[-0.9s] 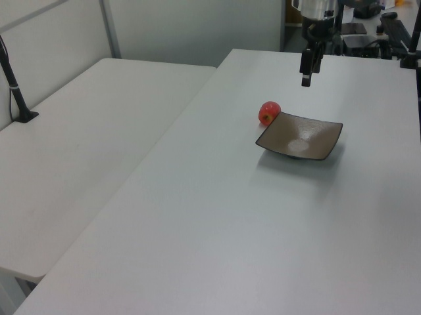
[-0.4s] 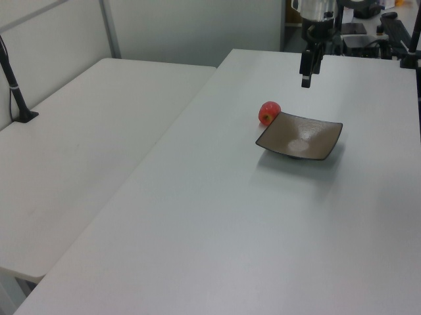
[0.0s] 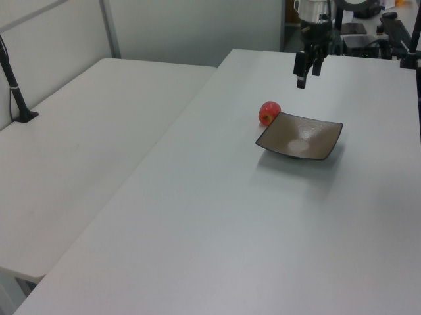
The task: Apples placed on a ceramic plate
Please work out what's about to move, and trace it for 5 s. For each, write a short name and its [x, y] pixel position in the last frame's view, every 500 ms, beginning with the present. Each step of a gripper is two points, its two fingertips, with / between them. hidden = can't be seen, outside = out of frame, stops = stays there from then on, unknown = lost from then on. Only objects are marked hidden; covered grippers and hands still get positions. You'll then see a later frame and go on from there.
red apple: [270, 114] [270, 114] [270, 114] [270, 114] [272, 114] [271, 114] [269, 111] [266, 98] [274, 93] [281, 102] [310, 129]
gripper: [315, 76]/[301, 87] [303, 76]/[279, 80] [294, 86]/[268, 81] [288, 102]/[263, 96] [287, 112]/[263, 107] [282, 113]/[264, 110] [279, 110]/[262, 107] [276, 97]/[259, 92] [283, 88]/[265, 83] [291, 101]/[272, 99] [296, 106]/[269, 104]

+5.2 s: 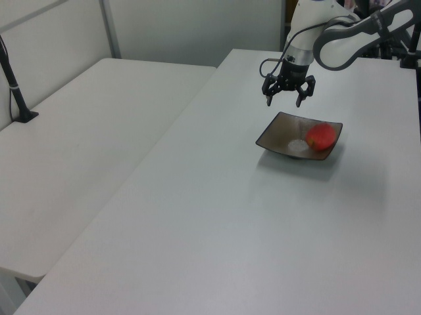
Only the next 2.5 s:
red apple: [321, 137] [293, 135] [296, 136] [297, 136] [306, 136] [307, 136]
gripper: [296, 106]/[269, 104] [302, 103]/[278, 109] [317, 88]/[304, 103] [320, 88]/[313, 103] stops

